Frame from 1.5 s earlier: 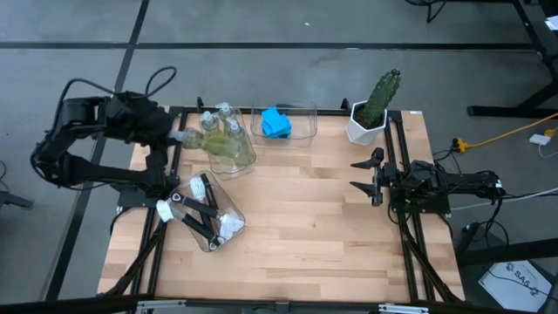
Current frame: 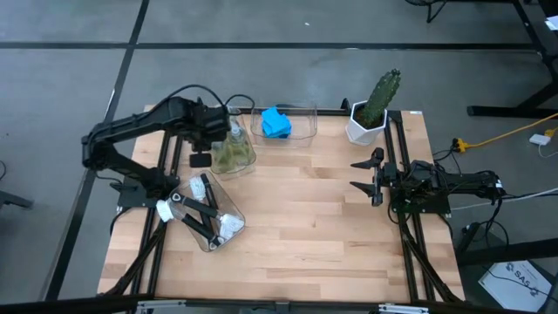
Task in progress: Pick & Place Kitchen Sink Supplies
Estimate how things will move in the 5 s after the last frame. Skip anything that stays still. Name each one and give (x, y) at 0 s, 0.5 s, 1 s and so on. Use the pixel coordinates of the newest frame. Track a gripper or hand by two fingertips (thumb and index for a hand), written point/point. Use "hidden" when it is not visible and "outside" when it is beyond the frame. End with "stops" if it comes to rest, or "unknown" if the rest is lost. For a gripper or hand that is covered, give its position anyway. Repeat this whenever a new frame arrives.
clear plastic bin: (208, 211) (208, 211) (208, 211) (208, 211) (208, 211) (208, 211) (208, 211) (208, 211) (208, 211) (210, 212) (237, 220)
black-handled dish brush: (207, 213) (207, 213) (207, 213) (207, 213) (207, 213) (207, 213) (207, 213) (207, 213) (207, 213) (209, 214) (236, 221)
black-handled angled brush: (186, 221) (186, 221) (186, 221) (186, 221) (186, 221) (186, 221) (186, 221) (186, 221) (186, 221) (187, 222) (215, 233)
black-handled dish brush: (204, 213) (204, 213) (204, 213) (204, 213) (204, 213) (204, 213) (204, 213) (204, 213) (204, 213) (206, 214) (232, 221)
black-handled angled brush: (217, 208) (217, 208) (217, 208) (217, 208) (217, 208) (217, 208) (217, 208) (217, 208) (217, 209) (218, 210) (243, 216)
human hand: outside outside outside outside outside outside outside outside outside (207, 249)/(215, 243) (243, 256)/(250, 248)
robot's left gripper: (207, 139)/(207, 143) (199, 128)/(201, 141) (215, 139)/(218, 152) (259, 179)/(259, 192) (251, 195)/(249, 205) (236, 174)/(235, 184) (223, 157)/(225, 166) (220, 156)/(223, 165) (223, 166)/(224, 175) (223, 163)/(224, 171) (222, 160)/(223, 169)

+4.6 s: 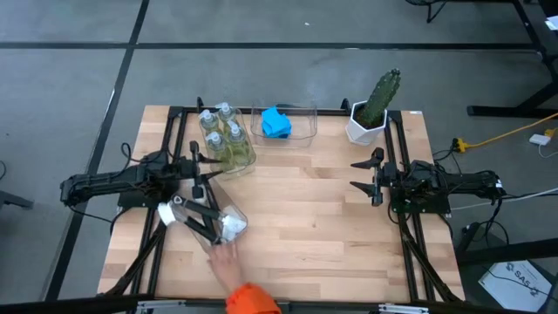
clear plastic bin: (210, 212) (244, 222) (297, 227) (343, 223) (354, 231) stops
black-handled dish brush: (209, 214) (242, 222) (297, 229) (344, 228) (354, 235) (312, 240) (269, 244) (258, 245) stops
black-handled angled brush: (187, 222) (222, 235) (274, 236) (320, 224) (328, 232) (292, 243) (256, 254) (246, 257) (242, 259) stops
black-handled dish brush: (206, 214) (238, 223) (290, 228) (337, 222) (347, 231) stops
black-handled angled brush: (218, 210) (249, 218) (303, 226) (348, 225) (357, 234) stops
human hand: (207, 249)/(215, 243) (252, 257)/(259, 249) (296, 264)/(307, 260) (333, 263)/(343, 259) (341, 266)/(352, 246) (303, 263)/(307, 243) (265, 260)/(263, 240) (246, 279)/(248, 264) (231, 304)/(242, 296) outside outside

